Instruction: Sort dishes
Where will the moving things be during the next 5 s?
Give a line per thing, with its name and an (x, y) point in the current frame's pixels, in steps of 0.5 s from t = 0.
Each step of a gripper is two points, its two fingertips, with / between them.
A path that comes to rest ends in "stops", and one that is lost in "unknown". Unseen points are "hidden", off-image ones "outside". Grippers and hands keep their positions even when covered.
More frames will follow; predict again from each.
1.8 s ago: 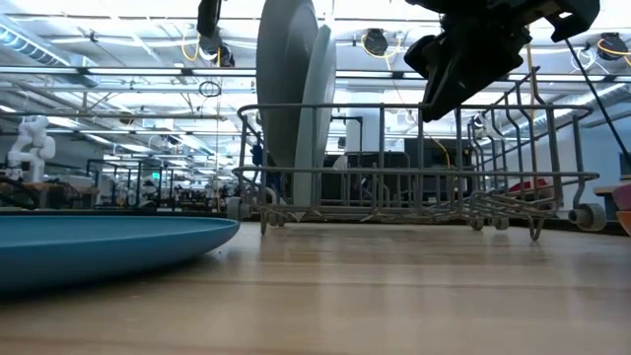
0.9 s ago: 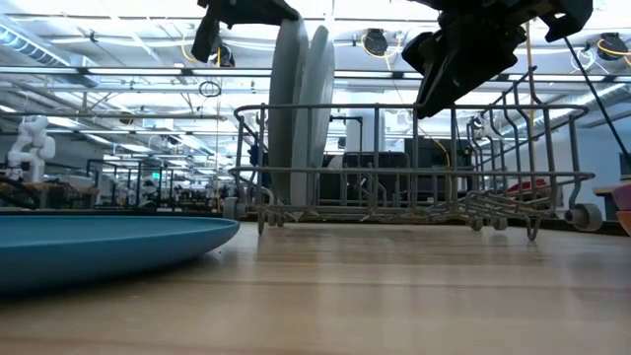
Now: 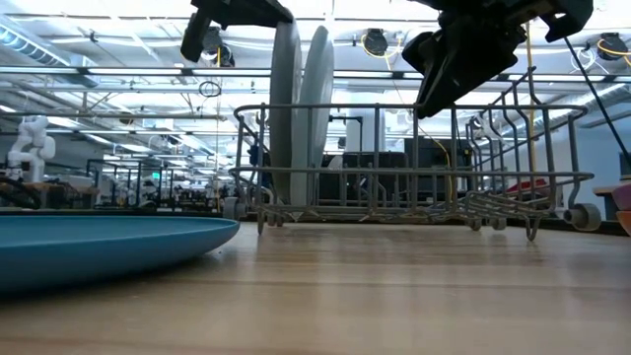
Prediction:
grey plate: (286, 109) (281, 97) (273, 113) (273, 116) (271, 118) (268, 118) stops
robot's left gripper: (290, 22)/(290, 22) (287, 4)/(287, 4) (269, 21)/(269, 21) (261, 49)/(261, 49) (258, 65)/(262, 56) (258, 56)/(268, 29) (243, 58)/(255, 31) (227, 54)/(239, 26) outside (19, 41)/outside outside
robot's right gripper: (422, 112)/(416, 113) (419, 109)/(414, 111) (417, 107)/(411, 108) (416, 106)/(410, 108) (415, 105)/(409, 107) (416, 105)/(410, 106) (416, 105)/(410, 107) (416, 105)/(411, 107) (406, 100)/(401, 101) (391, 86)/(387, 88) (387, 84)/(385, 87)

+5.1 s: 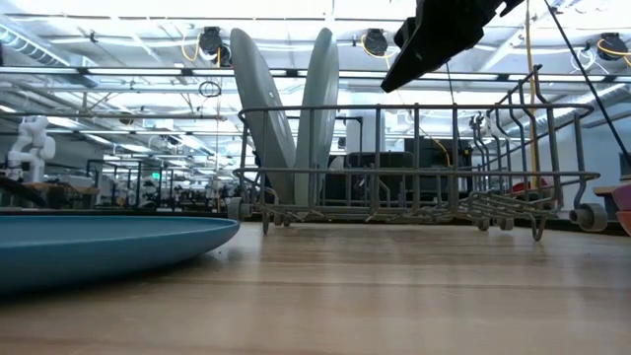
pale green plate: (317, 120) (317, 120) (317, 120) (317, 120) (317, 120) (312, 120) (304, 120) (298, 120) (293, 120) stops
blue plate: (74, 248) (67, 223) (91, 236) (91, 174) (114, 104) (104, 258) (104, 258) (101, 258) (95, 255) (93, 261) (93, 261)
robot's right gripper: (387, 84)/(385, 87) (381, 76)/(378, 79) (377, 70)/(374, 73) (369, 71)/(367, 73) (341, 67)/(341, 67) (329, 56)/(329, 56) (321, 52)/(321, 52) (307, 63)/(307, 63) (299, 53)/(299, 53) (296, 43)/(296, 43) (294, 29)/(294, 29)

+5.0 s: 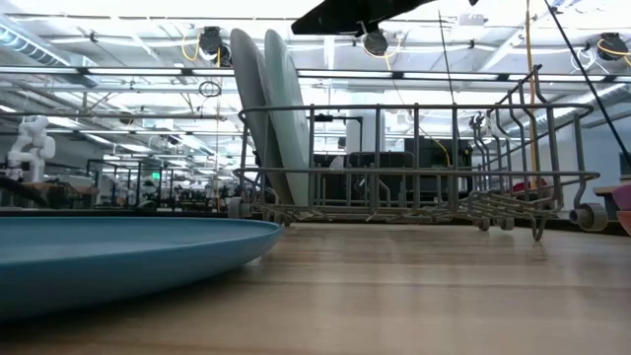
blue plate: (93, 261) (93, 261) (100, 256) (113, 191) (127, 126) (134, 74) (114, 74) (119, 56) (151, 21) (143, 26) (107, 61)
robot's right gripper: (294, 29)/(294, 29) (295, 19)/(295, 19) (295, 16)/(295, 16) (295, 12)/(295, 12) outside outside outside outside outside outside outside

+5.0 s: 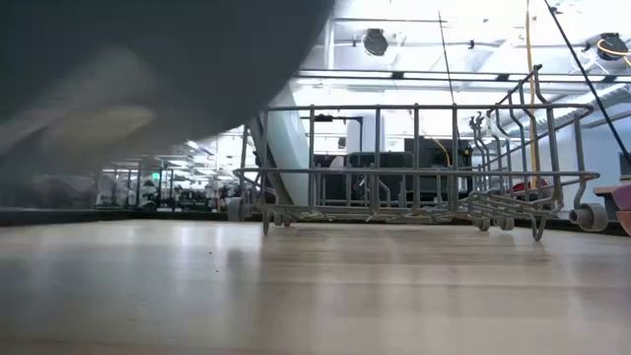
blue plate: (107, 61) (108, 145) (110, 230) (112, 280) (114, 280) (114, 280) (117, 279) (132, 265) (134, 258) hidden hidden
robot's left gripper: outside outside outside (77, 164)/(53, 167) outside outside outside outside outside outside outside

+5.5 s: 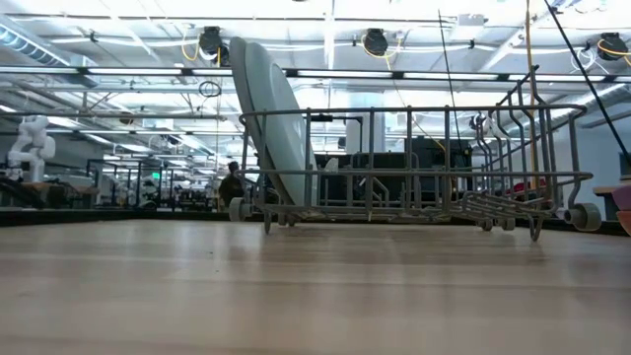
blue plate: hidden (329, 22) (335, 49) (331, 71) (327, 93) (323, 110) (329, 118) (336, 126) (334, 128) (330, 128) (303, 133)
grey wire dish rack: (412, 165) (412, 165) (412, 165) (402, 166) (392, 166) (386, 167) stops
robot's left gripper: outside outside outside outside (320, 10)/(320, 10) (321, 20)/(321, 20) (317, 24)/(320, 13) outside outside outside outside
robot's right gripper: outside outside outside outside outside outside outside outside (390, 0)/(390, 0) (366, 87)/(366, 87) (318, 93)/(318, 93)

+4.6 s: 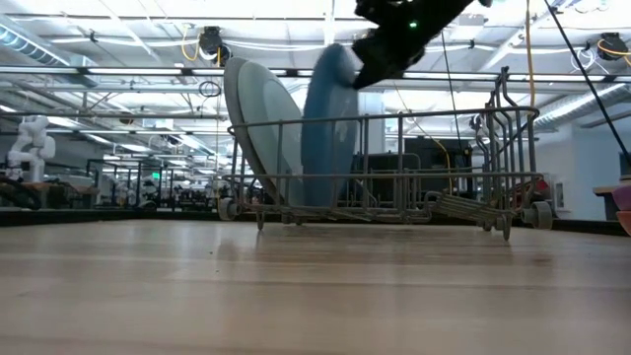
blue plate: (329, 128) (297, 135) (291, 137) (291, 137) (291, 137) (291, 137) (291, 137) (291, 137) (298, 136) (305, 135) (307, 135)
grey wire dish rack: (385, 167) (385, 167) (385, 167) (385, 167) (385, 167) (385, 167) (385, 167) (385, 167) (395, 166) (405, 165) (407, 165)
robot's left gripper: outside outside outside outside outside (264, 96)/(264, 99) (267, 105)/(266, 109) (262, 112)/(258, 122) (264, 132)/(261, 139) (277, 119)/(275, 114) (296, 74)/(293, 58)
robot's right gripper: (354, 88)/(354, 88) (311, 95)/(311, 95) (324, 95)/(324, 95) (369, 117)/(369, 117) (376, 107)/(376, 107) outside outside outside outside outside outside

